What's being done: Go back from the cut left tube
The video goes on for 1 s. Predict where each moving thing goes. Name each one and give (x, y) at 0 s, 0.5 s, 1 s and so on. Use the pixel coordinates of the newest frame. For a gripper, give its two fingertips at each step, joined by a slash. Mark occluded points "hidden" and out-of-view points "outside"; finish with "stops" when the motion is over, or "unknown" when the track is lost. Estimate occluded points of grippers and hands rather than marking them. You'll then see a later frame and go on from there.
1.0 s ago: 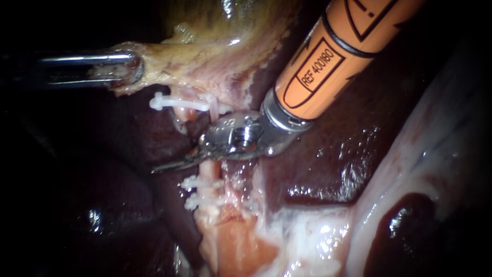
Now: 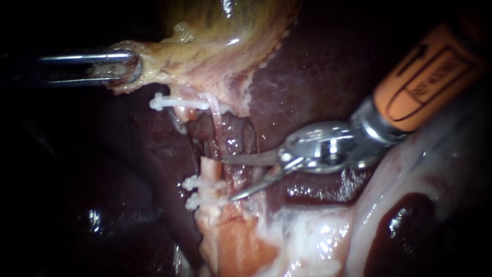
yellow-green gallbladder: (217, 46) (220, 47) (226, 51)
left grasper: (139, 58)/(137, 75) (145, 61)/(142, 79) (161, 70)/(158, 87)
right surgical scissors: (219, 159)/(229, 200) (274, 145)/(282, 189) (298, 137)/(306, 183)

